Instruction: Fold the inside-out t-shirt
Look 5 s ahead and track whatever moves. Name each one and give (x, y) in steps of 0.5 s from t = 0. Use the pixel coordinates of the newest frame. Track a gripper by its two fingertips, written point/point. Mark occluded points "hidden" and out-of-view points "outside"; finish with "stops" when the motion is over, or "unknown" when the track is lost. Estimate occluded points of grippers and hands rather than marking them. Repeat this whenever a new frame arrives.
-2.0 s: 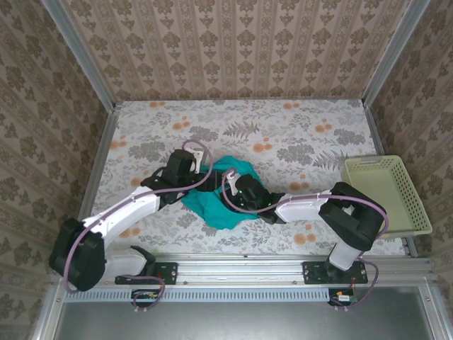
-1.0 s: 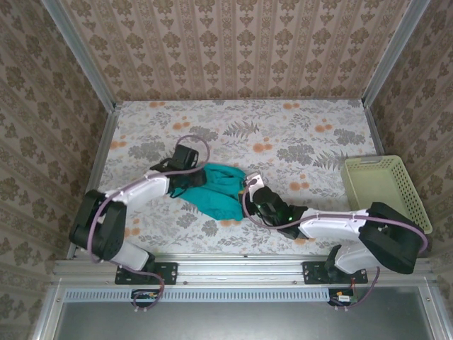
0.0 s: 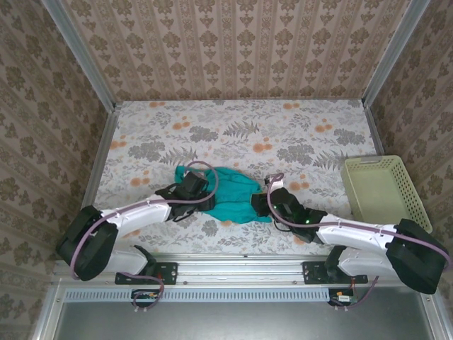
teal t-shirt: (224, 193) (225, 193) (228, 193) (235, 196) (237, 188) (228, 201) (228, 203) (228, 203) (229, 203) (227, 193) (225, 180)
robot's left gripper: (199, 200)/(211, 200) (208, 197)/(220, 197) (210, 193)/(210, 193) (190, 185)/(190, 185) (168, 192)/(168, 192) (181, 190)/(200, 190) (213, 194)/(234, 202) (222, 195)/(222, 195) (214, 190)/(214, 190) (205, 186)/(205, 186) (178, 171)/(178, 171)
robot's right gripper: (253, 195)/(257, 194) (248, 184)/(264, 181) (256, 173)/(257, 173) (268, 184)/(268, 184) (280, 169)/(281, 169) (254, 175)/(255, 175) (250, 175)/(251, 175) (263, 177)/(263, 177) (266, 178)/(284, 181) (265, 170)/(266, 170) (269, 162)/(269, 162)

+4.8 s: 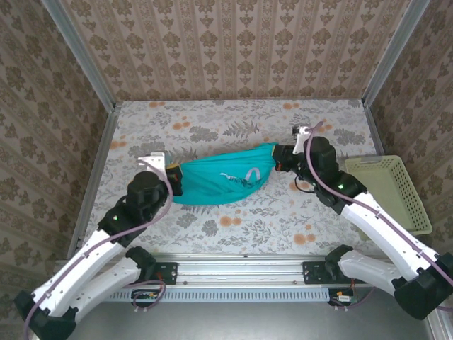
teal t-shirt: (224, 176) (226, 186) (224, 190) (222, 192) (226, 190) (235, 189) (239, 192) (243, 195) stops
robot's left gripper: (177, 165)/(177, 165) (184, 193)/(190, 194) (209, 195)/(229, 202) (220, 205)/(239, 217) (222, 204)/(222, 204) (218, 177)/(218, 177) (207, 189)/(225, 199) (221, 190)/(239, 200) (213, 183)/(217, 184) (232, 197)/(248, 209) (228, 188)/(234, 191)
robot's right gripper: (275, 147)/(276, 147) (260, 195)/(261, 195) (249, 205)/(256, 203) (261, 196)/(270, 196) (255, 193)/(256, 193) (273, 168)/(273, 168) (258, 175)/(259, 175) (251, 167)/(252, 167) (255, 159)/(255, 159) stops

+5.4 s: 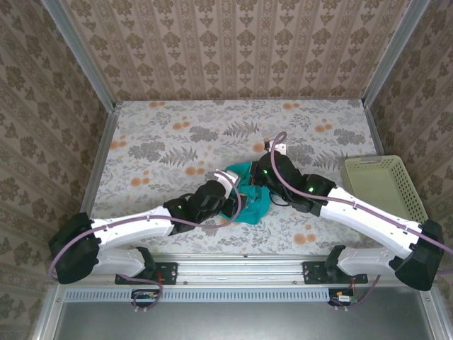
teal t-shirt: (245, 193) (246, 195) (244, 196) (241, 197) (237, 197) (229, 196) (230, 197) (231, 197) (235, 204) (239, 210) (241, 208)
robot's left gripper: (232, 188)/(244, 195) (239, 192)/(243, 194) (231, 182)/(231, 182) (220, 182)/(220, 182) (205, 176)/(205, 176) (194, 173)/(194, 173) (196, 176)/(196, 176) (189, 175)/(189, 175) (187, 164)/(187, 164) (191, 180)/(211, 182) (221, 193)/(235, 197)
robot's right gripper: (254, 165)/(255, 165) (253, 169)/(254, 169) (263, 167)/(264, 167) (246, 183)/(257, 181) (274, 184)/(278, 184) (264, 189)/(276, 188) (225, 192)/(235, 187) (237, 177)/(238, 177) (253, 171)/(254, 171) (246, 175)/(246, 175) (244, 171)/(244, 171)

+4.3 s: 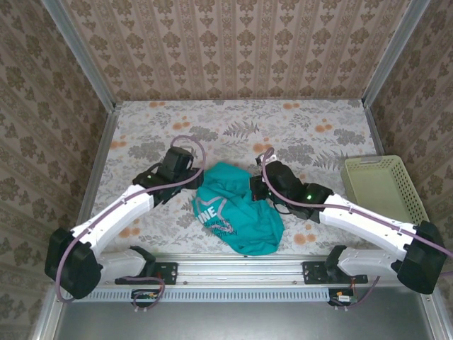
robot's left gripper: (185, 173)/(199, 174) (215, 194)/(236, 202) (213, 202)/(217, 203) (225, 210)/(231, 214) (222, 199)/(232, 205) (223, 184)/(237, 188) (233, 187)/(241, 188) (233, 174)/(233, 174) (211, 165)/(211, 165) (210, 193)/(210, 193) (212, 192)/(212, 192)
robot's right gripper: (252, 180)/(252, 179) (241, 172)/(242, 172) (269, 161)/(269, 161) (268, 177)/(281, 178) (247, 190)/(263, 189) (265, 203)/(265, 203) (273, 206)/(274, 206) (276, 194)/(276, 194) (268, 182)/(268, 182) (251, 187)/(259, 185) (238, 187)/(251, 184)

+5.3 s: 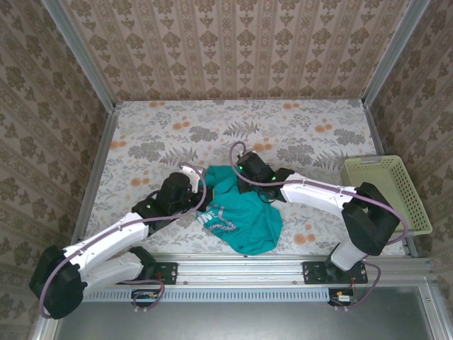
robot's left gripper: (212, 191)/(212, 191) (211, 189)/(211, 189) (212, 184)/(212, 184) (211, 184)/(211, 184) (212, 184)/(212, 184) (207, 181)/(207, 181) (205, 180)/(205, 180) (215, 189)/(215, 189) stops
robot's right gripper: (244, 177)/(244, 177) (242, 170)/(243, 170) (240, 163)/(249, 161) (233, 175)/(244, 172) (240, 178)/(247, 177) (238, 172)/(239, 171) (253, 189)/(254, 189) (252, 189)/(266, 186) (243, 193)/(260, 188) (238, 197)/(260, 190) (241, 190)/(260, 185)

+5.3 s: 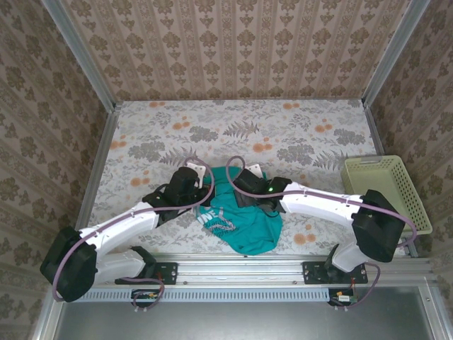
robot's left gripper: (213, 188)/(213, 188) (213, 188)/(213, 188) (213, 189)/(213, 189) (213, 190)/(213, 190) (213, 190)/(213, 190) (213, 190)/(213, 190) (212, 191)/(212, 191) (215, 191)/(215, 191) (227, 194)/(227, 194) stops
robot's right gripper: (242, 194)/(263, 188) (238, 199)/(260, 191) (253, 192)/(268, 187) (258, 192)/(269, 188) (247, 196)/(258, 191) (264, 188)/(265, 188) (285, 184)/(285, 184) (294, 173)/(295, 173) (284, 176)/(294, 178) (275, 181)/(282, 184) (272, 175)/(279, 177)

